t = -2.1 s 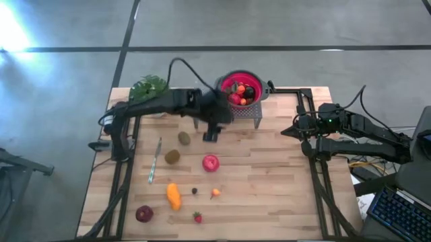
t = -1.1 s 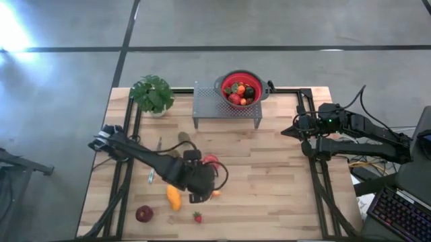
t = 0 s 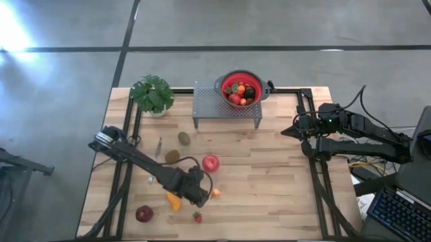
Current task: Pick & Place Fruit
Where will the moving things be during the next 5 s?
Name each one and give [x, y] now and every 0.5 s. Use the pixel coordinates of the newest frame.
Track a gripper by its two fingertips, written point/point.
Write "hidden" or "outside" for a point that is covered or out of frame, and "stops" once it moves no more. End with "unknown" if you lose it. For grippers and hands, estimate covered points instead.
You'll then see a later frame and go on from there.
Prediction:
robot's left gripper: [193, 186]/[199, 192] [192, 187]/[198, 193] [192, 187]/[198, 192] [194, 188]/[197, 191] [203, 173]/[206, 177] [220, 130]/[222, 135] [224, 96]/[226, 100] [232, 82]/[234, 86] [231, 81]/[233, 85] [228, 83]/[230, 88] [227, 84]/[229, 89]

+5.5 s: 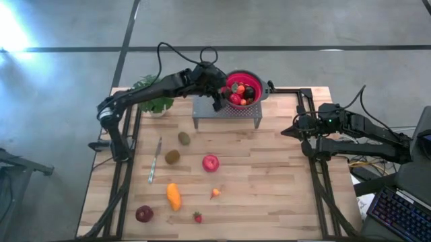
yellow-orange cherry: [215, 193] [215, 193] [215, 193] [215, 193] [215, 193] [215, 193] [215, 193] hidden hidden hidden [246, 155]
robot's left gripper: [225, 86]/[228, 94] [223, 117]/[223, 126] [219, 158]/[219, 168] [222, 182]/[221, 193] [220, 183]/[220, 193] [219, 187]/[219, 197] [216, 186]/[216, 196] [217, 189]/[217, 198] [218, 191]/[218, 197] [229, 185]/[228, 191] [247, 155]/[247, 162]

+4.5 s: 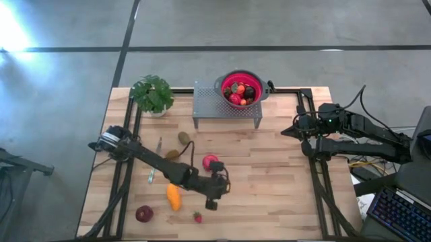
yellow-orange cherry: hidden [246, 155] [252, 110] [241, 80] [238, 78] hidden hidden hidden [225, 89] stops
robot's left gripper: [230, 183]/[229, 190] [248, 152]/[248, 159] [252, 103]/[254, 110] [240, 75]/[243, 82] [235, 73]/[238, 79] [231, 81]/[233, 86] [230, 79]/[234, 87] [234, 80]/[237, 90] [228, 129]/[228, 140] [217, 180]/[214, 192] [212, 209]/[207, 220]

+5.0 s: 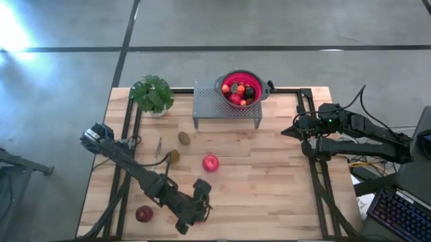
red strawberry: [197, 217] hidden hidden hidden hidden hidden [225, 173] [240, 116] [236, 79] [233, 83] [232, 88]
robot's left gripper: [212, 208]/[207, 218] [208, 216]/[203, 226] [204, 215]/[199, 225] [202, 214]/[198, 223] [202, 215]/[198, 222] [207, 208]/[204, 214] [228, 166]/[227, 172] [240, 107]/[241, 114] [231, 73]/[234, 79] [230, 78]/[233, 84] [229, 79]/[232, 88]

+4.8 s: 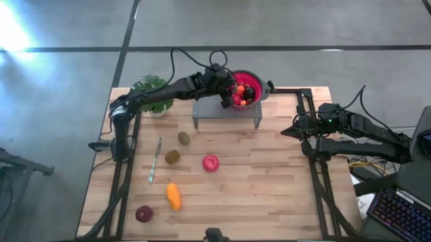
robot's left gripper: [229, 81]/[232, 87] [228, 76]/[232, 86] [217, 98]/[219, 110] [207, 141]/[206, 153] [209, 142]/[209, 157] [208, 146]/[209, 162] [207, 149]/[208, 165] [214, 147]/[216, 163] [214, 149]/[216, 166] [212, 152]/[213, 169] [211, 154]/[212, 171]

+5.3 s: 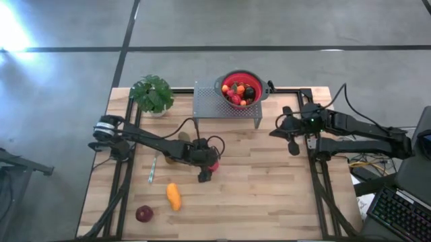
red apple: [211, 163] [222, 164] [232, 160] [239, 153] [246, 147] [247, 145] [247, 143] [247, 142] [247, 141] [249, 132] [251, 124]
robot's left gripper: [211, 155]/[213, 170] [218, 157]/[222, 171] [234, 151]/[239, 163] [242, 140]/[246, 153] [245, 136]/[248, 149] [246, 135]/[249, 147] [246, 134]/[249, 147] [246, 133]/[249, 146] [245, 133]/[249, 146] [244, 132]/[248, 144] [244, 138]/[247, 151]
robot's right gripper: [269, 135]/[269, 135] [265, 149]/[264, 149] [262, 156]/[263, 149] [253, 160]/[258, 140] [250, 158]/[255, 139] [246, 155]/[252, 135] [243, 154]/[247, 133] [242, 151]/[246, 130] [242, 150]/[246, 132] [242, 142]/[248, 124] [248, 124]/[257, 106]

